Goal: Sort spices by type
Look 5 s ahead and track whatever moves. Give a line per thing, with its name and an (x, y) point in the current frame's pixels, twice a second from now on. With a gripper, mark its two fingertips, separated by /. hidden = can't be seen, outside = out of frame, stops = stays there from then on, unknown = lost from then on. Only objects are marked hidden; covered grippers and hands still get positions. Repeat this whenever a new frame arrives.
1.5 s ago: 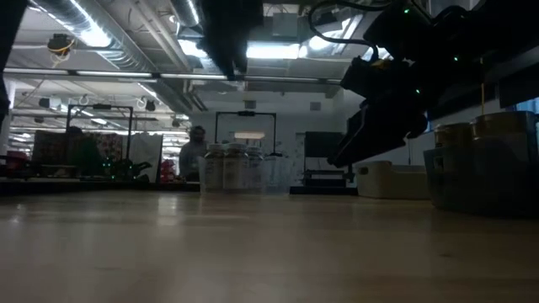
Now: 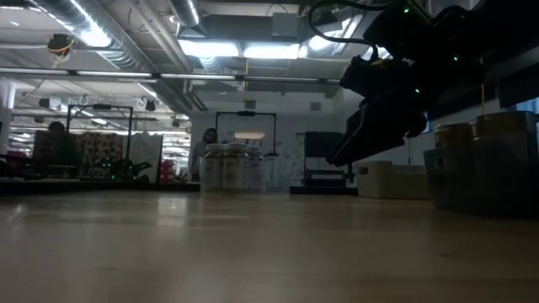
glass spice jar with white and dark label: hidden hidden hidden hidden hidden hidden hidden hidden (218, 128) (246, 148) (250, 158)
robot's left gripper: outside outside outside outside outside outside outside (114, 127)/(108, 112) (203, 118)/(208, 105) (239, 142)/(240, 137) (245, 135)/(247, 127)
robot's right gripper: (333, 163)/(328, 163) (329, 159)/(325, 158) (327, 157)/(320, 152) (328, 158)/(320, 152) (328, 158)/(320, 153) (328, 158)/(320, 153) (336, 137)/(319, 138) (364, 121)/(342, 117) (378, 121)/(354, 121) (379, 124)/(354, 124) (387, 137)/(360, 134)

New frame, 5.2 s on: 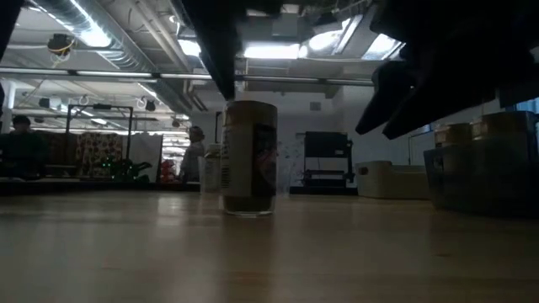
glass spice jar with white and dark label: (249, 158) (249, 158) (249, 158) (249, 158) (250, 149) (346, 83) (424, 56) (464, 88) (478, 119) (471, 137) (461, 145)
translucent gray bin: (490, 178) (490, 178) (490, 178) (490, 178) (490, 178) (490, 178) (490, 178) (490, 178) (487, 178) (479, 178) (471, 178)
gold-lidded spice jar: (457, 165) (457, 165) (457, 165) (457, 165) (457, 165) (457, 165) (457, 165) (457, 165) (453, 165) (441, 165) (430, 165)
gold-lidded spice jar: (505, 162) (505, 162) (505, 162) (505, 162) (505, 162) (505, 162) (505, 162) (505, 162) (504, 162) (496, 162) (484, 162)
robot's left gripper: (232, 100)/(230, 85) (188, 76)/(175, 59) (186, 121)/(174, 105) (193, 117)/(183, 100) (199, 118)/(191, 104) (198, 118)/(191, 104) (199, 118)/(192, 104) (199, 118)/(192, 104) (199, 118)/(192, 104) (203, 120)/(200, 106) (203, 119)/(200, 105)
robot's right gripper: (385, 135)/(360, 133) (300, 75)/(297, 95) (244, 87)/(253, 111) (233, 117)/(245, 134) (234, 110)/(243, 121) (314, 33)/(319, 44) (415, 18)/(417, 31) (448, 62)/(454, 70) (467, 100)/(475, 105) (455, 117)/(464, 124) (439, 127)/(453, 131)

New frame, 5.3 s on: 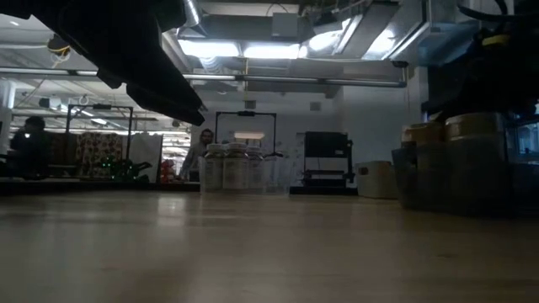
gold-lidded spice jar: (478, 162) (478, 162) (469, 162) stops
robot's left gripper: (203, 119)/(200, 105) (203, 120)/(200, 105) (203, 119)/(200, 105) (203, 120)/(202, 103) (231, 77)/(228, 53) outside outside outside outside outside outside
robot's right gripper: (437, 129)/(451, 133) (441, 119)/(453, 121) (442, 140)/(457, 142) (449, 142)/(461, 141) (438, 57)/(438, 66) (406, 42)/(403, 55) (408, 37)/(399, 52) (397, 43)/(392, 56) stops

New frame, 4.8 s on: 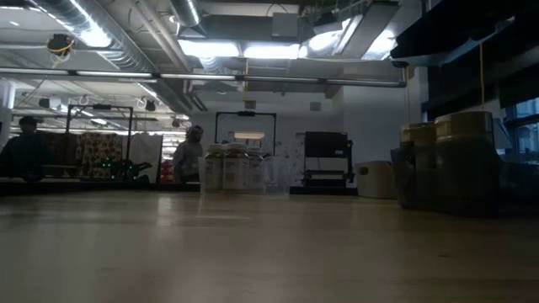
red spice tin: hidden hidden (0, 91) (104, 104) (201, 131) (249, 159) (256, 167) (263, 174) stops
robot's left gripper: outside outside outside (146, 107)/(130, 97) (223, 130)/(222, 126) (262, 161)/(262, 162) (272, 166)/(274, 168) (237, 122)/(228, 116) (215, 92)/(196, 70) (196, 98)/(162, 71) (195, 100)/(161, 73)
robot's right gripper: (397, 42)/(392, 55) (397, 41)/(392, 55) (398, 37)/(391, 54) (400, 33)/(393, 56) (378, 53)/(382, 66) (377, 71)/(380, 81) (380, 77)/(383, 85) (382, 76)/(383, 87) (360, 85)/(360, 96) (293, 85)/(298, 96) (262, 132)/(269, 136)

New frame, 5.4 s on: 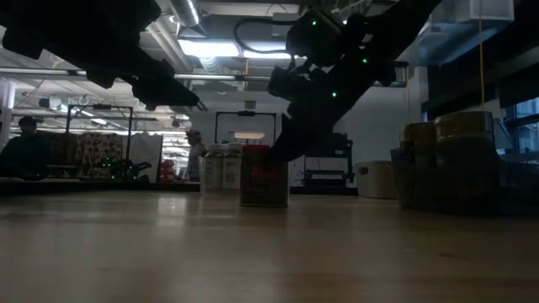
red spice tin: (264, 176) (284, 142) (304, 109) (347, 104) (396, 106) (399, 137) (401, 155) hidden hidden (392, 178) (392, 178)
robot's right gripper: (263, 168)/(269, 167) (257, 165)/(261, 164) (287, 108)/(292, 107) (350, 68)/(360, 64) (386, 101)/(398, 95) (396, 130)/(410, 128) (389, 157)/(404, 154) (386, 168)/(403, 164) (383, 148)/(404, 145) (392, 110)/(405, 111) (447, 82)/(441, 99)

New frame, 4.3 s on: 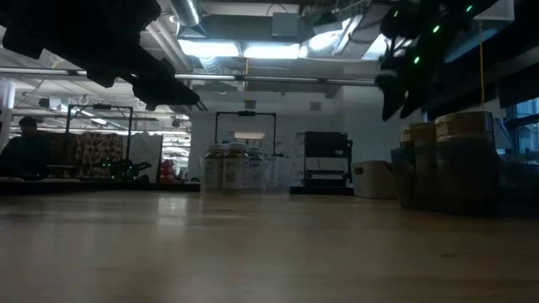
robot's right gripper: (383, 121)/(401, 119) (418, 95)/(421, 104) (521, 59)/(505, 90) outside outside outside outside outside outside outside outside

